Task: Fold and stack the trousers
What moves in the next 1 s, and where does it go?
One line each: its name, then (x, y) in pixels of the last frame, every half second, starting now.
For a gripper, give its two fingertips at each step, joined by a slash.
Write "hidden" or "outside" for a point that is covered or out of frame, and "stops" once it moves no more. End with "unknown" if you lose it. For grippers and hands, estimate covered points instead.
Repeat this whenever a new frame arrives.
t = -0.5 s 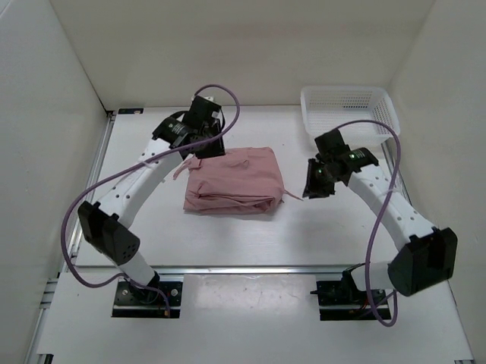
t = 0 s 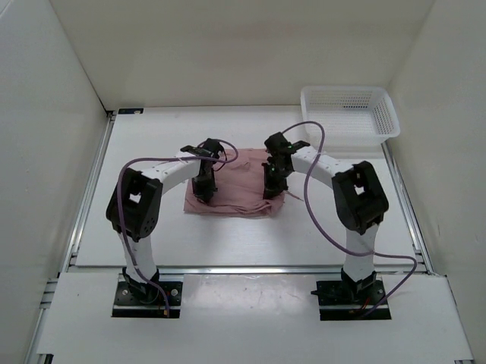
robot's left gripper: (207, 201)/(207, 201) (203, 152)/(210, 151) (133, 157)/(162, 146)
robot's right gripper: (264, 198)/(265, 198) (267, 164)/(281, 166) (338, 152)/(369, 162)

